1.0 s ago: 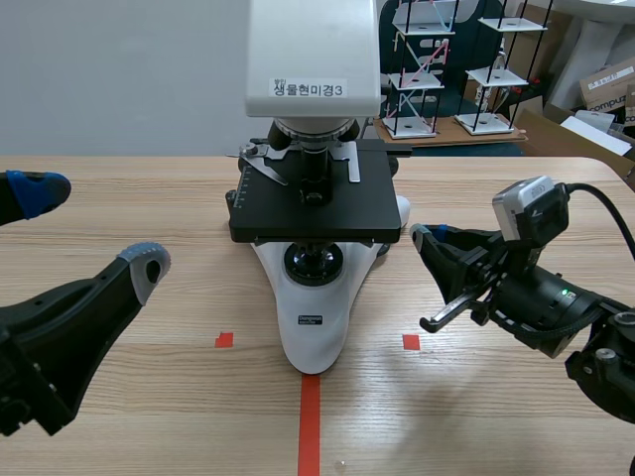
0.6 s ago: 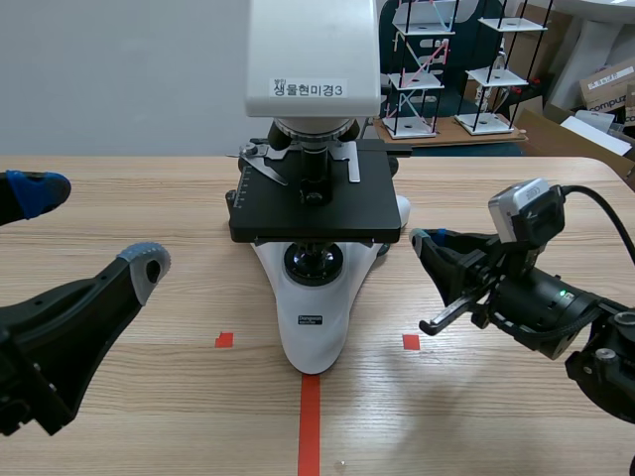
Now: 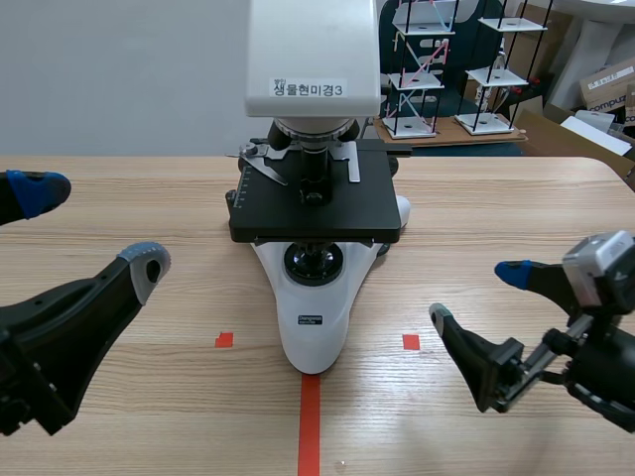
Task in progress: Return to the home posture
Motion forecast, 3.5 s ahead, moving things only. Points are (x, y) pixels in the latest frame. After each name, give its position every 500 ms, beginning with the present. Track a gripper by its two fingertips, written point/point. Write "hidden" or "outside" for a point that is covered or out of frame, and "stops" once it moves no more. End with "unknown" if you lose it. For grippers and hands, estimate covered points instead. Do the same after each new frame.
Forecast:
robot's right gripper: (447, 317)/(508, 276) (519, 358)/(595, 293) (541, 326)/(625, 248) stops

